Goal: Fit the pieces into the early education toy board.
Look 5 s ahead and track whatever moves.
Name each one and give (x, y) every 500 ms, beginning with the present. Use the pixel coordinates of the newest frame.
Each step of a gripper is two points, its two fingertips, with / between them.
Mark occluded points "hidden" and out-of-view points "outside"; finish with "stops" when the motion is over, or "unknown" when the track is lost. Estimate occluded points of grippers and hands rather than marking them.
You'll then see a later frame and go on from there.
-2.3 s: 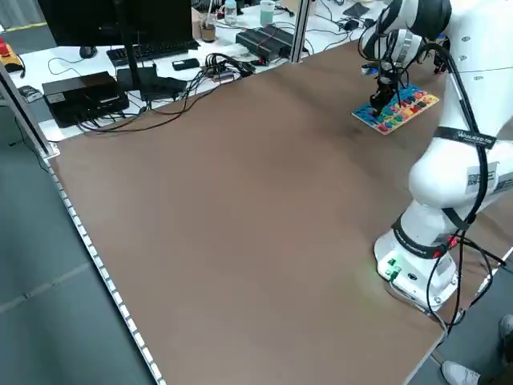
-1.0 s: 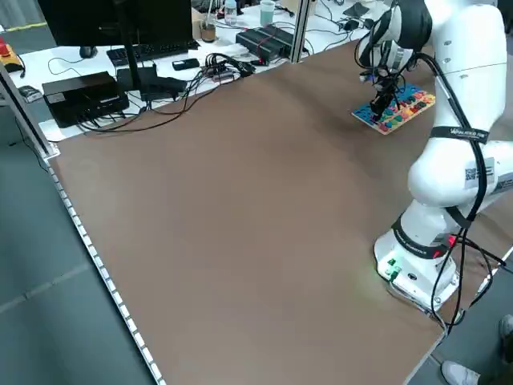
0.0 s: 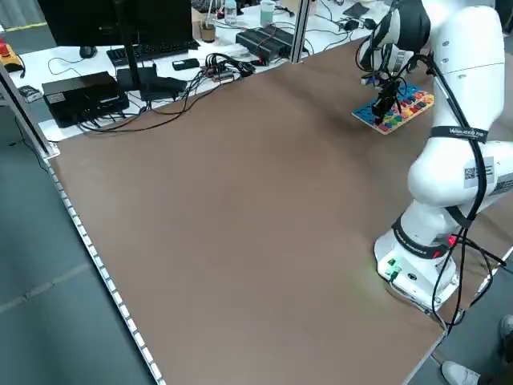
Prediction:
left gripper: (375, 120)/(380, 123) (374, 120)/(379, 122) (372, 119)/(378, 122) (371, 118)/(377, 121) (363, 107)/(369, 109) (345, 81)/(353, 79) (326, 54)/(337, 49) outside outside outside outside
right gripper: (426, 74)/(432, 75) (419, 80)/(425, 81) (416, 83)/(422, 84) (414, 85)/(420, 86) stops

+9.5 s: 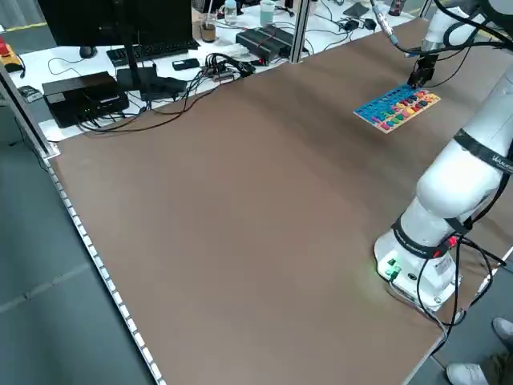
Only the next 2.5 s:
right gripper: (409, 86)/(419, 88) (409, 86)/(420, 88) (411, 82)/(423, 83) (420, 57)/(433, 57) (428, 32)/(442, 31) outside

